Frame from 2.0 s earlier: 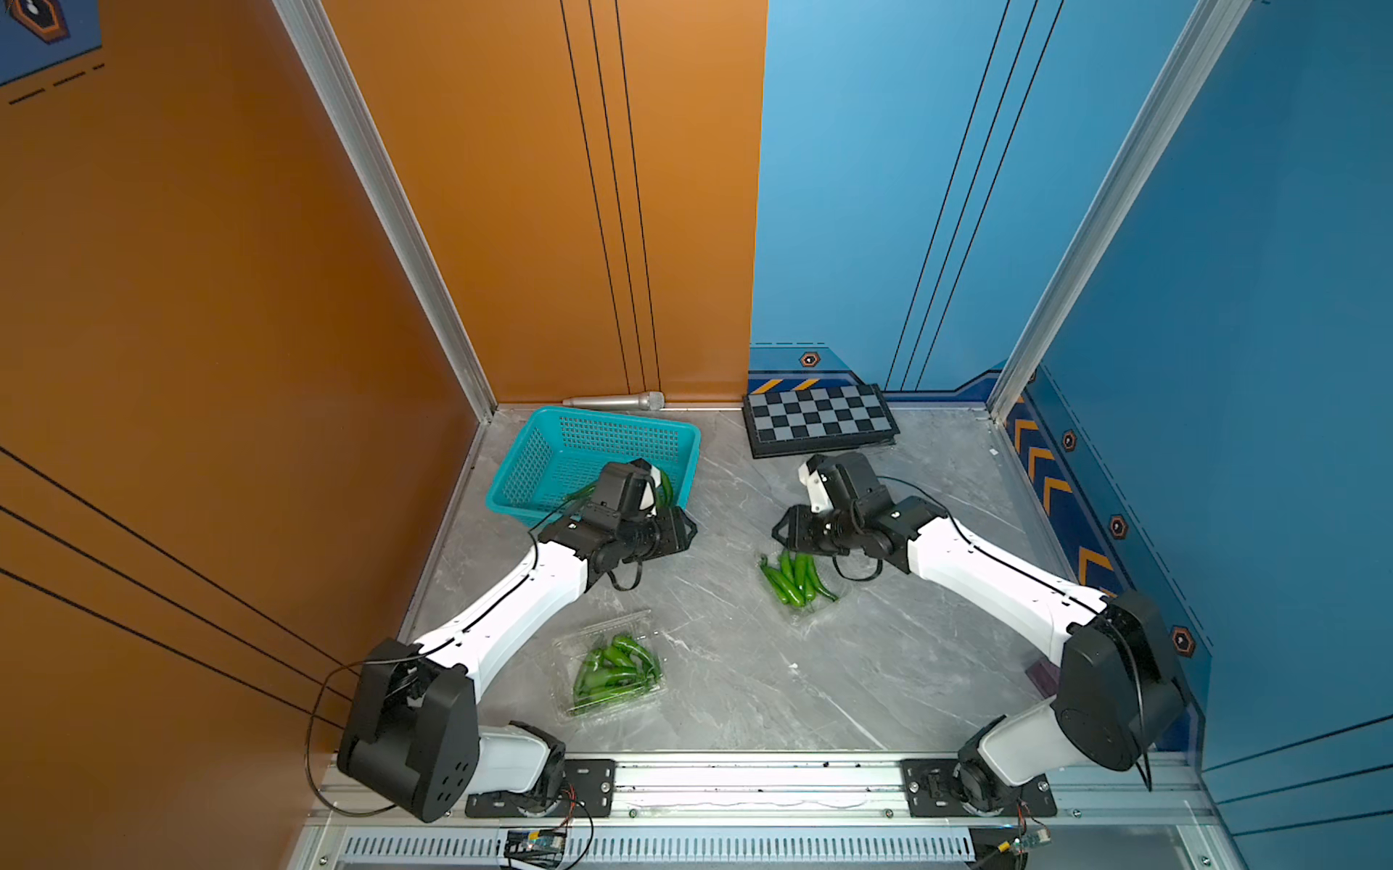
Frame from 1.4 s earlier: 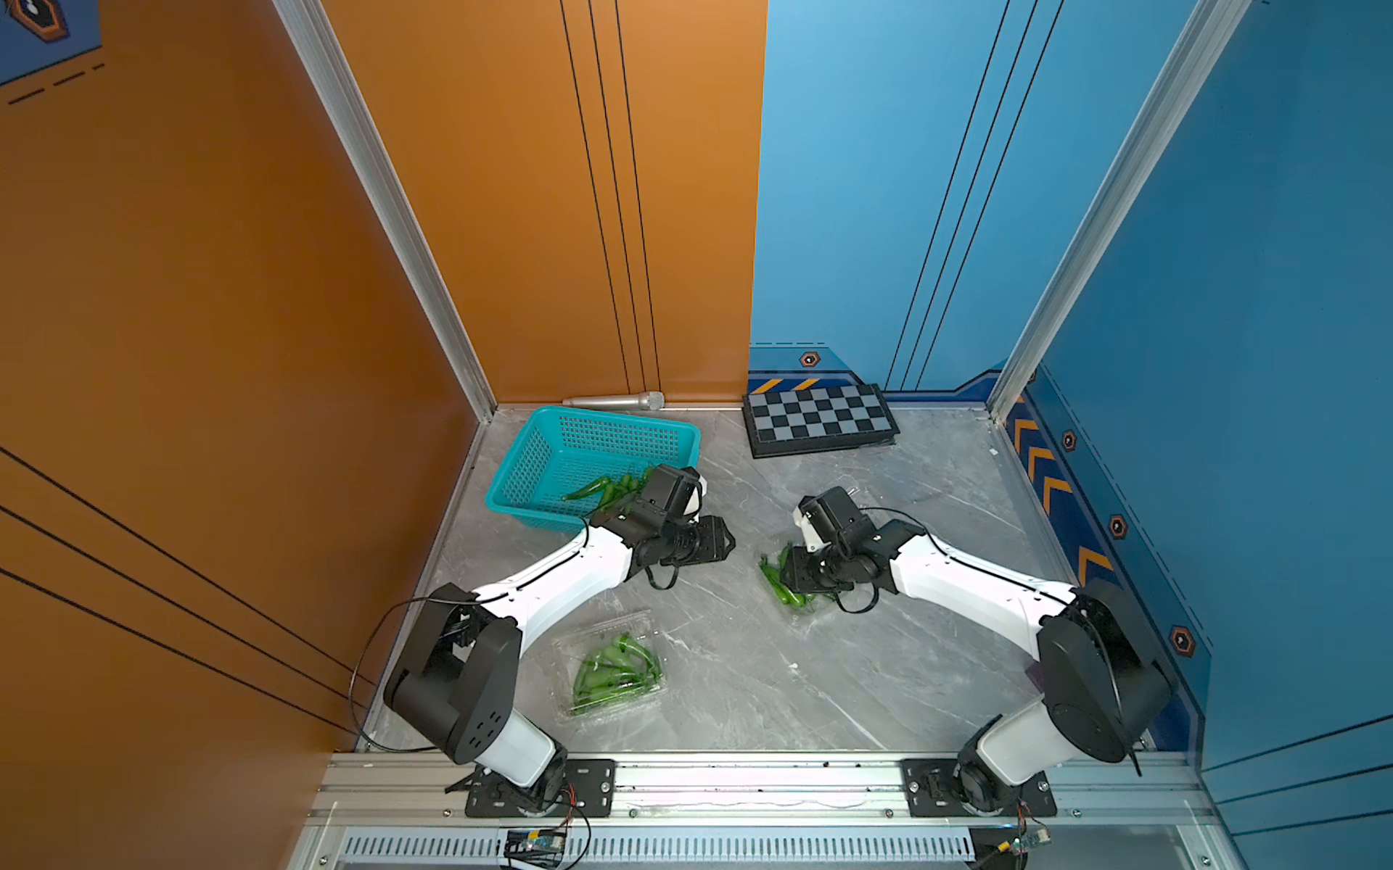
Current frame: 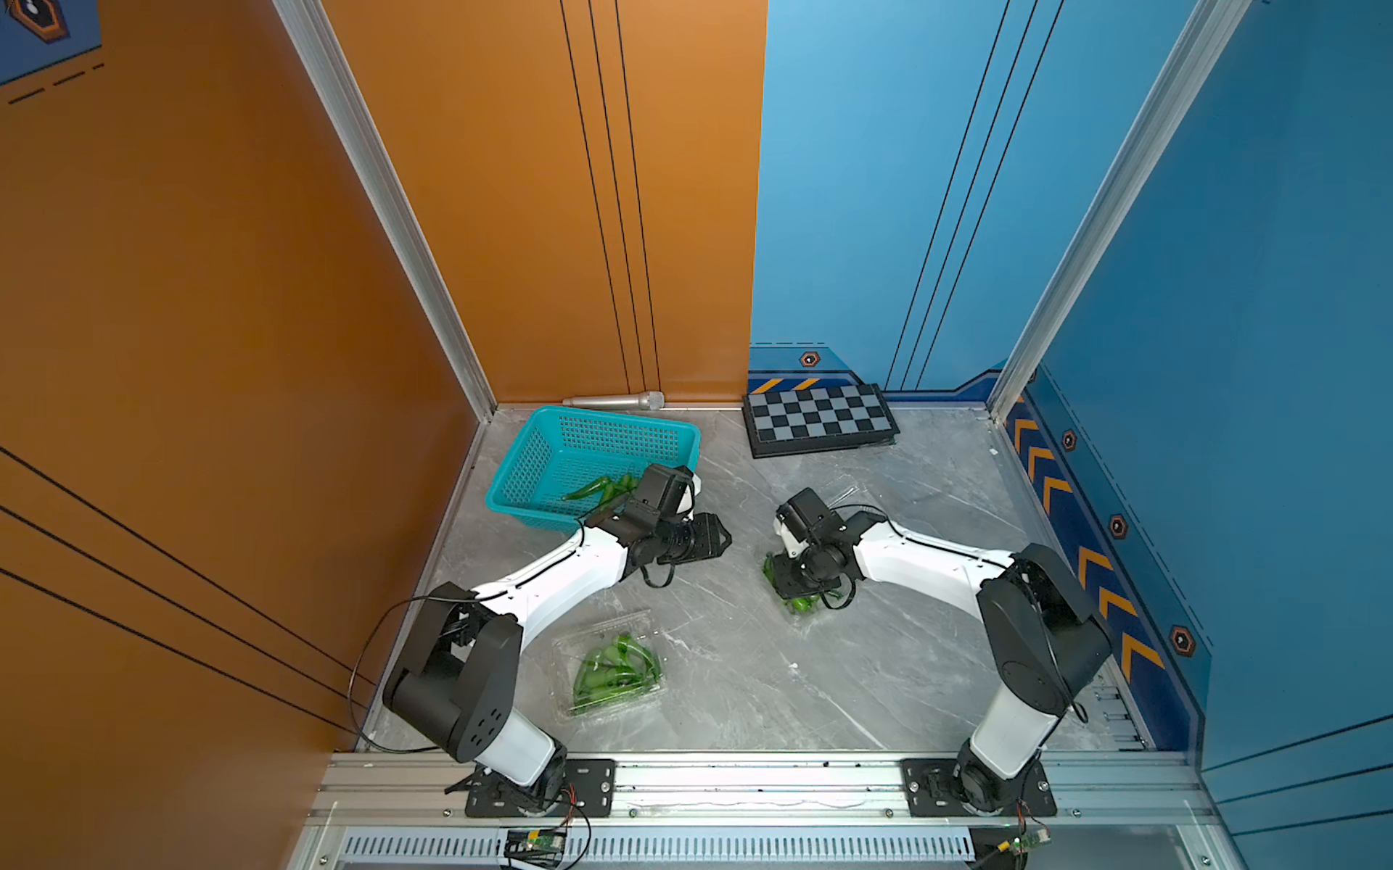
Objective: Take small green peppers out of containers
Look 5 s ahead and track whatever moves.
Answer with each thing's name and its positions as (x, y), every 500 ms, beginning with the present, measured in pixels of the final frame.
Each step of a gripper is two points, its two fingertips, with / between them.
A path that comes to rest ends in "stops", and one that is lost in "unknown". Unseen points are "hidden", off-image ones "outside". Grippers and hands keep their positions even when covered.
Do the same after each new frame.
small green pepper: (797, 583) (794, 587) (797, 557) (744, 515) (691, 473) (659, 455) (659, 473) (659, 492) stops
robot's left gripper: (707, 545)/(730, 540) (705, 546)/(728, 541) (701, 540)/(724, 535) (685, 520)/(707, 514) (614, 505)/(636, 494) (585, 528)/(608, 514) (618, 539)/(643, 528) (712, 535)/(737, 531) (730, 539)/(754, 536) (728, 538)/(752, 535) (718, 534)/(742, 530)
robot's right gripper: (774, 589)/(793, 586) (781, 586)/(787, 585) (792, 549)/(797, 549) (797, 519)/(802, 520) (713, 439)/(717, 440) (639, 449)/(651, 450) (680, 460)/(703, 460) (798, 561)/(822, 562) (793, 568)/(813, 570) (780, 569)/(798, 571) (782, 571)/(793, 572)

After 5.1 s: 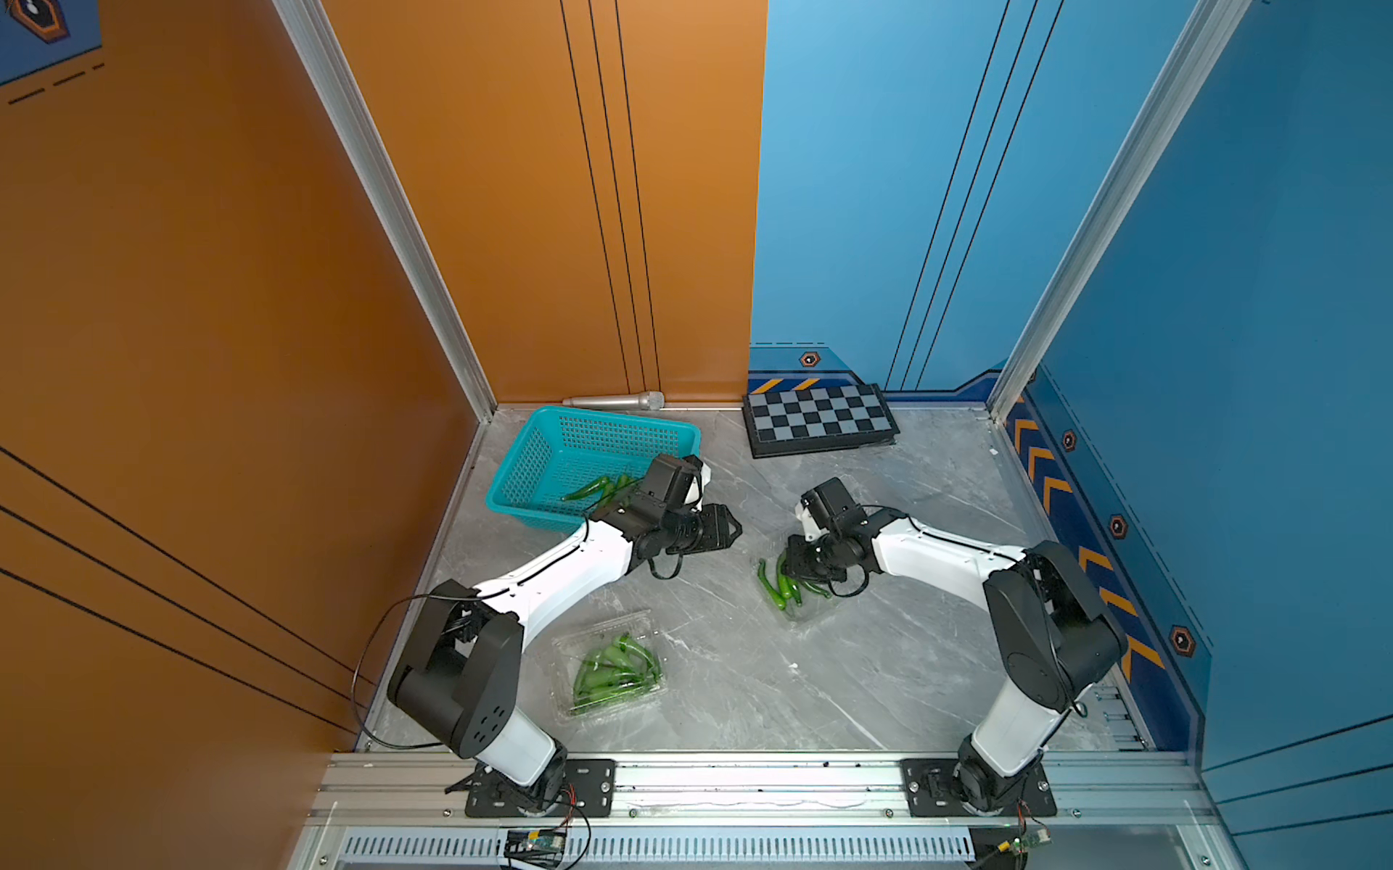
small green pepper: (812, 583) (762, 537) (711, 491) (677, 469) (668, 484) stops
robot's left gripper: (717, 534)/(741, 530) (692, 521)/(715, 516) (619, 517)/(643, 507) (589, 542)/(613, 529) (595, 548)/(618, 535) (691, 537)/(717, 533) (785, 548)/(810, 548) (776, 568)/(801, 569) (778, 567)/(803, 568) (769, 572)/(793, 574) (772, 579)/(784, 580)
robot's right gripper: (784, 570)/(792, 571) (784, 552)/(792, 553) (738, 475)/(745, 476) (642, 472)/(648, 472) (630, 478)/(649, 480) (756, 491)/(781, 487) (831, 573)/(858, 573) (836, 571)/(863, 572) (838, 573)/(865, 574) (843, 567)/(869, 569) (849, 566)/(872, 569)

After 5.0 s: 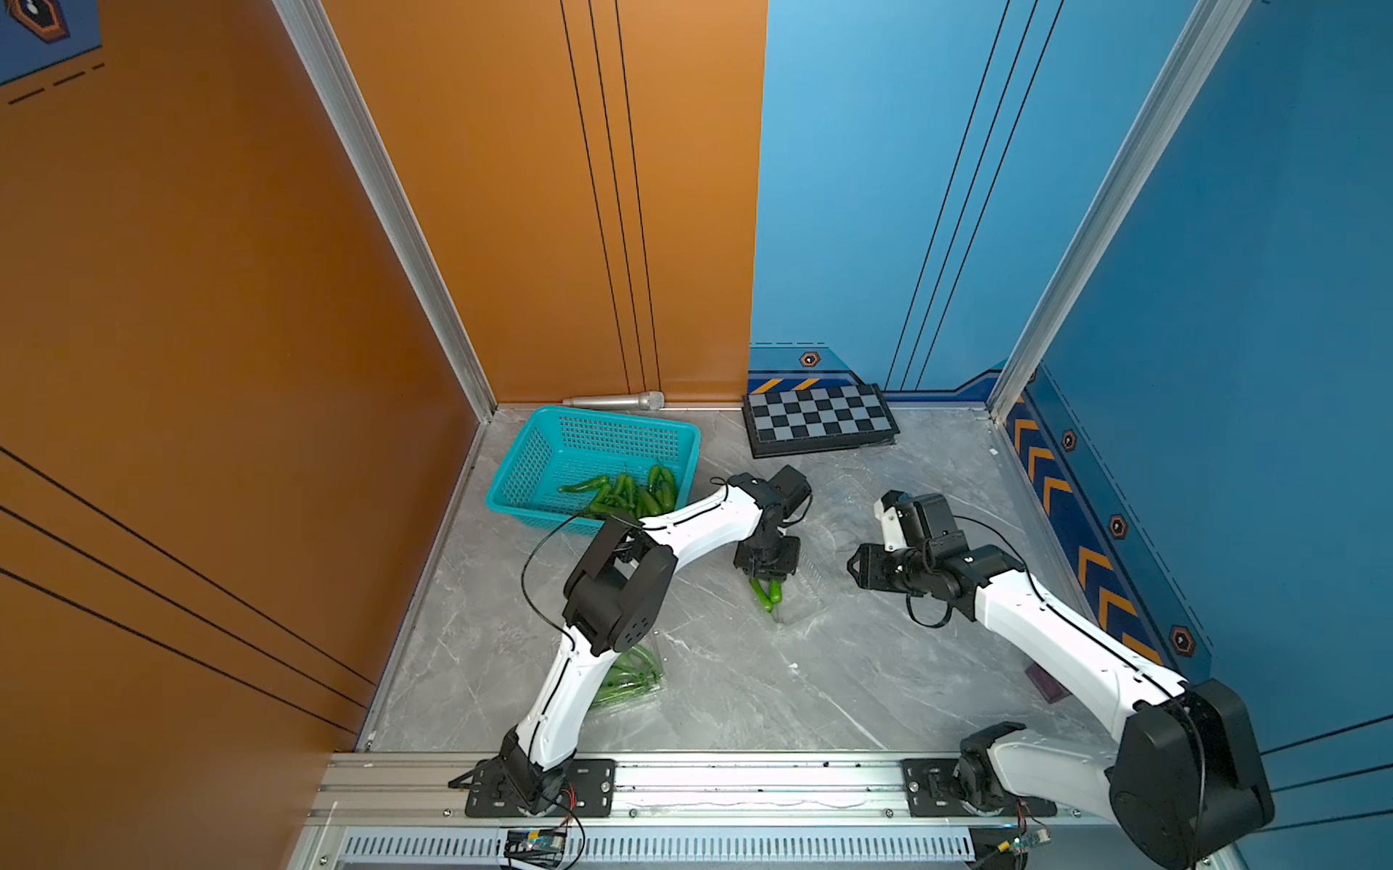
clear plastic clamshell container: (805, 574) (805, 574) (805, 574) (805, 574) (805, 574) (805, 574) (816, 579) (838, 556) (833, 545) (855, 576) (855, 576)
small green pepper: (775, 583) (773, 581) (747, 537) (720, 494) (652, 483) (638, 494) stops
small green pepper: (760, 589) (757, 587) (733, 550) (710, 513) (639, 493) (625, 498) stops
robot's left gripper: (772, 579)/(784, 580) (774, 576)/(782, 578) (781, 549)/(789, 550) (715, 486)/(723, 485) (638, 455)/(646, 452) (618, 468)/(641, 461) (565, 510)/(593, 496) (566, 579)/(592, 559) (554, 602)/(579, 578) (548, 621)/(572, 595) (543, 654)/(568, 625)
robot's right gripper: (849, 566)/(872, 569) (851, 565)/(874, 567) (850, 565)/(873, 568) (841, 555)/(864, 559) (829, 548)/(851, 552) (791, 551)/(813, 552) (763, 556)/(784, 558) (779, 527)/(798, 530) (773, 506)/(796, 508) (770, 502)/(802, 501) (739, 567)/(768, 562)

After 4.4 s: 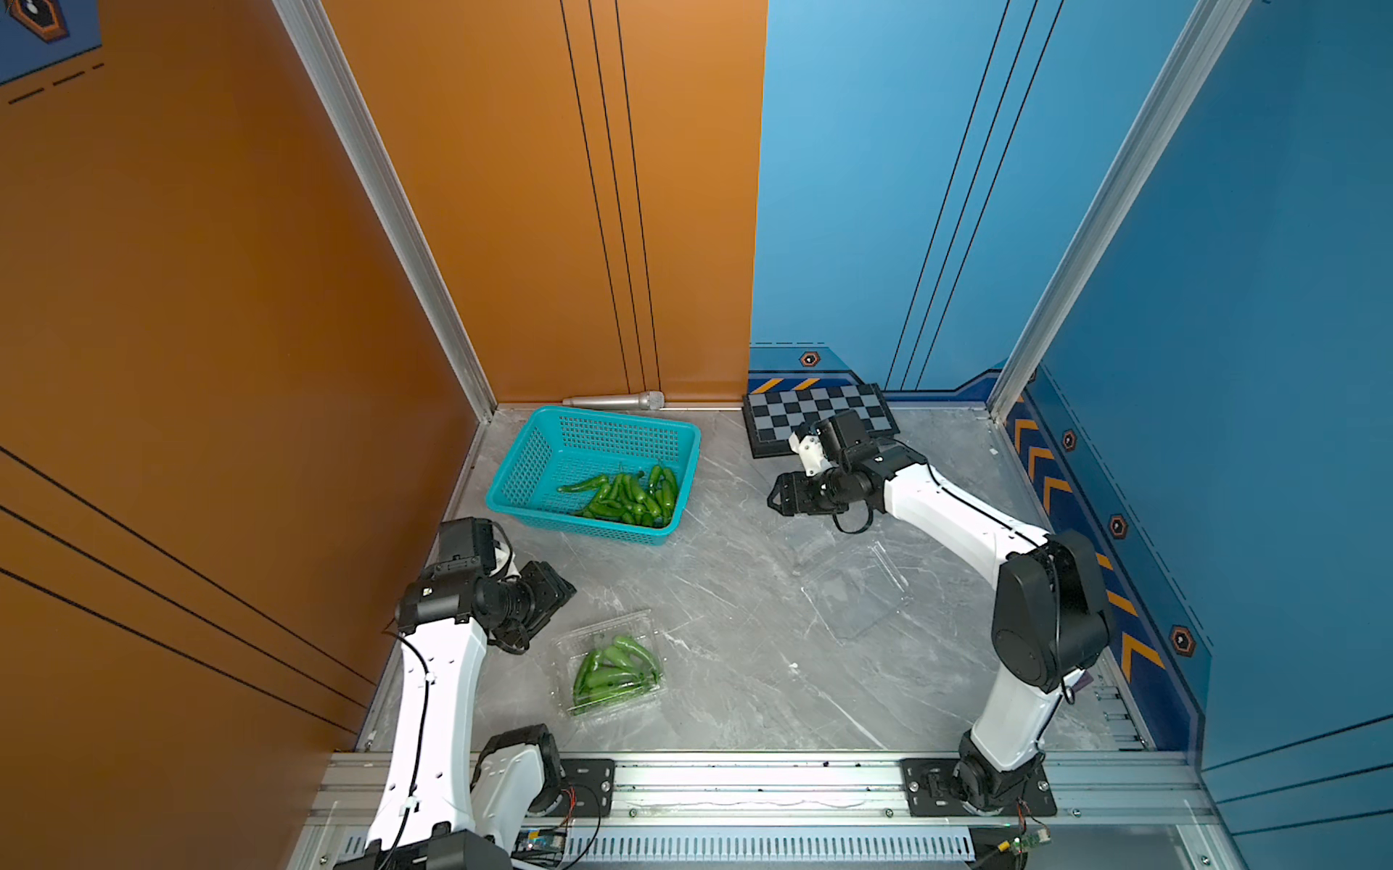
clear plastic clamshell container: (614, 666) (614, 666) (614, 666) (614, 666) (614, 666) (622, 660) (653, 623) (701, 579) (715, 572) stops
small green pepper: (635, 659) (635, 659) (635, 659) (635, 659) (635, 659) (642, 654) (673, 616) (721, 576) (734, 570) stops
bunch of green peppers: (614, 674) (614, 674) (614, 674) (614, 674) (614, 674) (620, 669) (652, 632) (700, 588) (714, 581) stops
robot's left gripper: (549, 616)/(573, 591) (541, 647)/(567, 618) (545, 669)/(573, 639) (547, 674)/(577, 644) (543, 682)/(575, 652) (559, 680)/(592, 651) (594, 643)/(627, 619) (654, 561)/(685, 545) (652, 551)/(683, 534) (631, 605)/(654, 583) (645, 595)/(663, 574)
robot's right gripper: (770, 503)/(801, 502) (751, 548)/(780, 544) (691, 599)/(719, 591) (664, 607)/(693, 601) (671, 602)/(699, 599) (673, 601)/(699, 599) (696, 584)/(721, 584) (733, 559)/(759, 563) (745, 541)/(772, 546) stops

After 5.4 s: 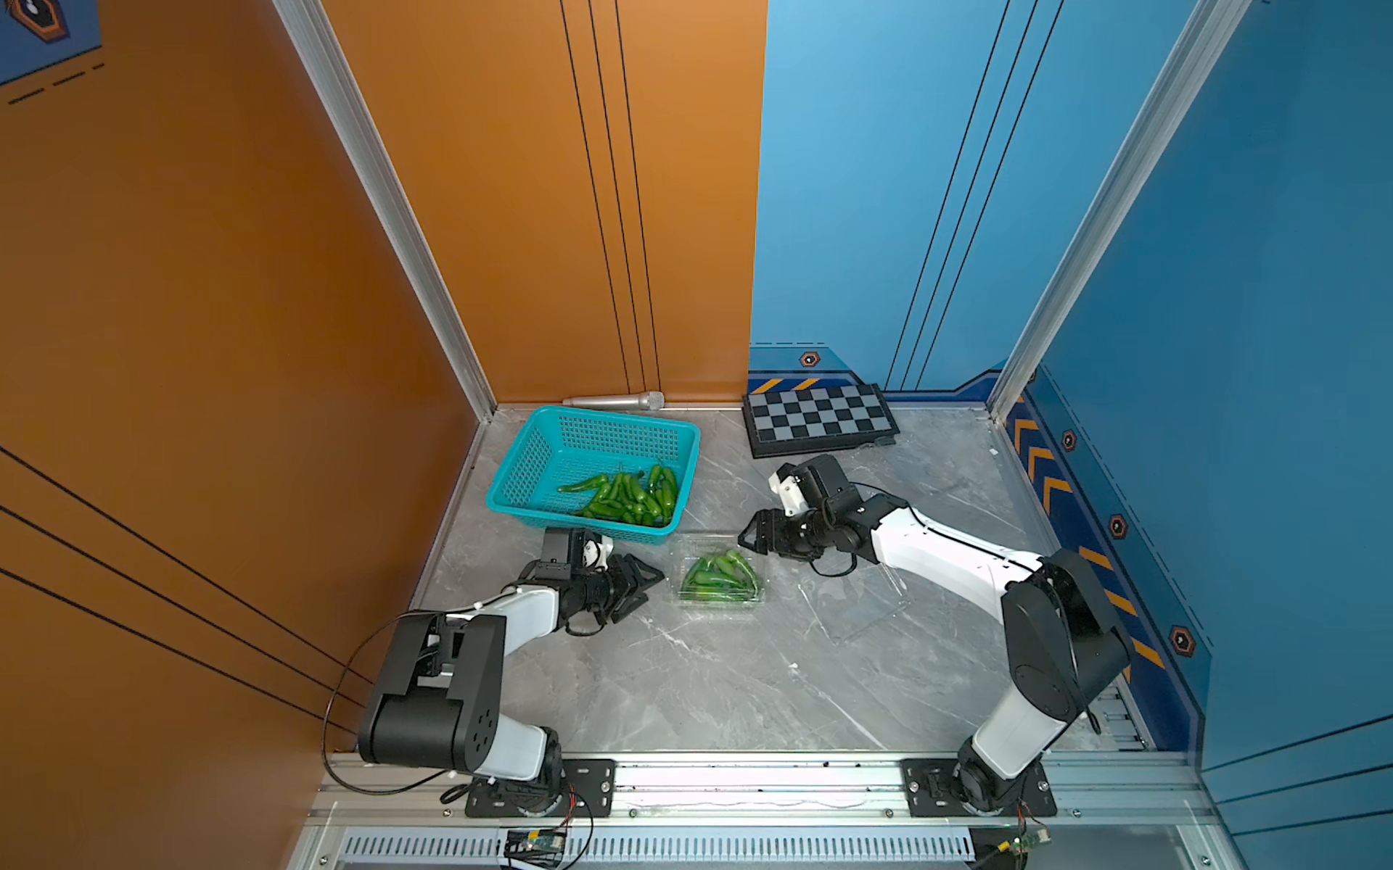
robot's left gripper: (647, 596)/(662, 577) (653, 590)/(665, 571) (656, 586)/(667, 568) (665, 590)/(676, 572) (679, 573)/(684, 567) (687, 573)/(689, 570) stops
robot's right gripper: (739, 541)/(768, 546) (734, 546)/(763, 552) (734, 550)/(763, 556) (732, 550)/(760, 555) (736, 549)/(766, 551) (745, 556)/(778, 536) (743, 576)/(772, 544) (724, 597)/(746, 558) (711, 603)/(729, 563) (712, 581)/(726, 547) (728, 553)/(740, 532)

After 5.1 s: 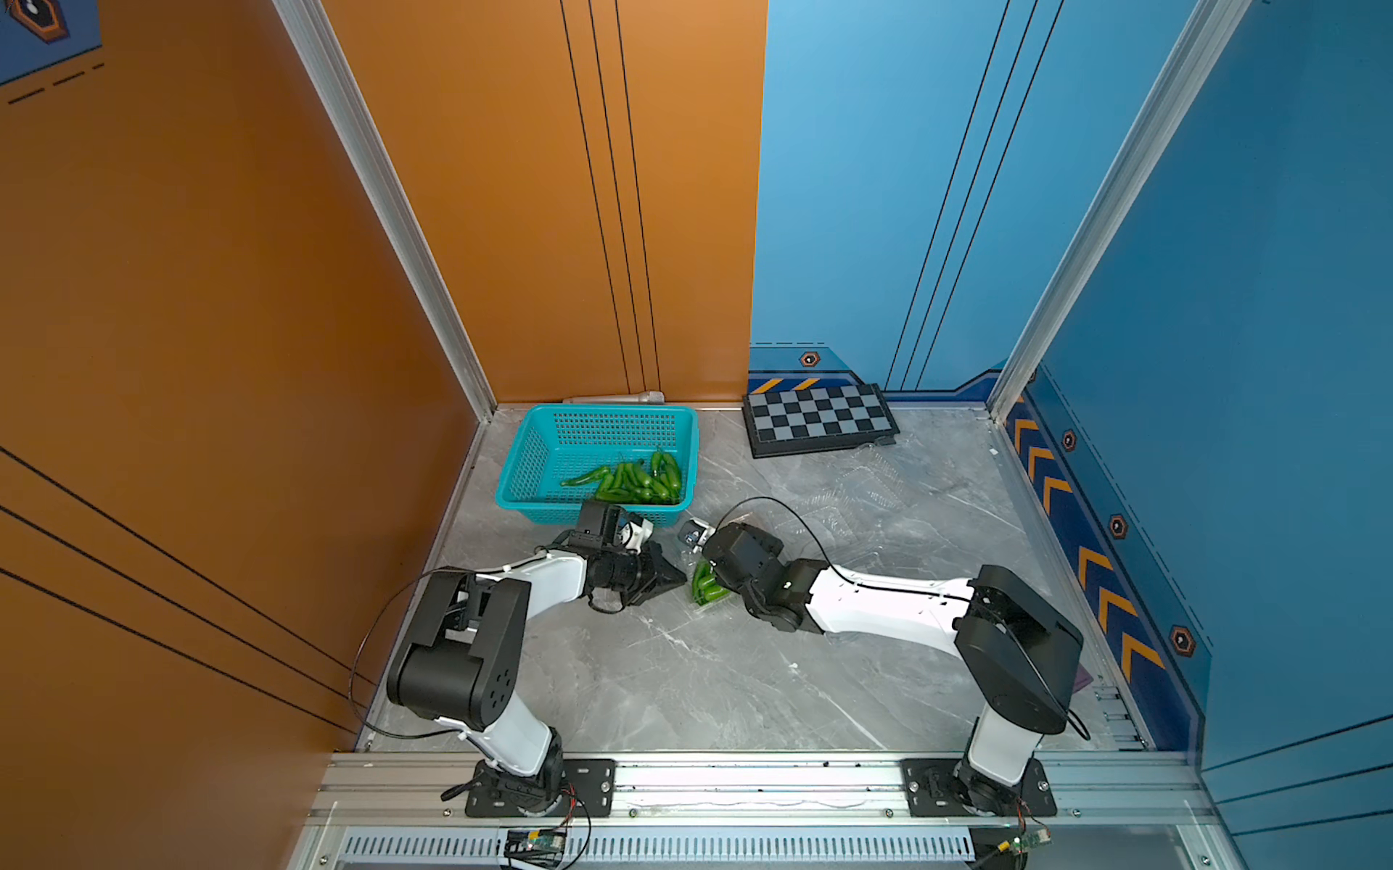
clear plastic clamshell container: (723, 561) (712, 546) (712, 561) (733, 561) (751, 560) stops
small green pepper: (740, 563) (738, 565) (741, 573) (762, 580) (778, 585) (775, 585) (775, 585) (774, 585) (772, 578) (757, 531) (703, 463)
bunch of green peppers: (720, 576) (716, 579) (722, 589) (740, 595) stops
robot's left gripper: (683, 581)/(685, 579) (667, 587)/(676, 579) (665, 590)/(677, 580) (691, 570)/(704, 561) (700, 560)/(715, 552) (676, 571)/(693, 561) (666, 570)/(685, 559) (662, 570)/(681, 559) (660, 569)/(678, 558) (649, 555)/(668, 544) (628, 562)/(649, 547)
robot's right gripper: (732, 547)/(745, 526) (743, 516)/(771, 491) (747, 525)/(776, 504) (769, 546)/(800, 530) (766, 553)/(796, 539) (753, 571)/(776, 559) (754, 582)/(772, 572) (756, 585)/(768, 578) (760, 577)/(768, 572) (758, 536)/(766, 531) (680, 453)/(688, 449)

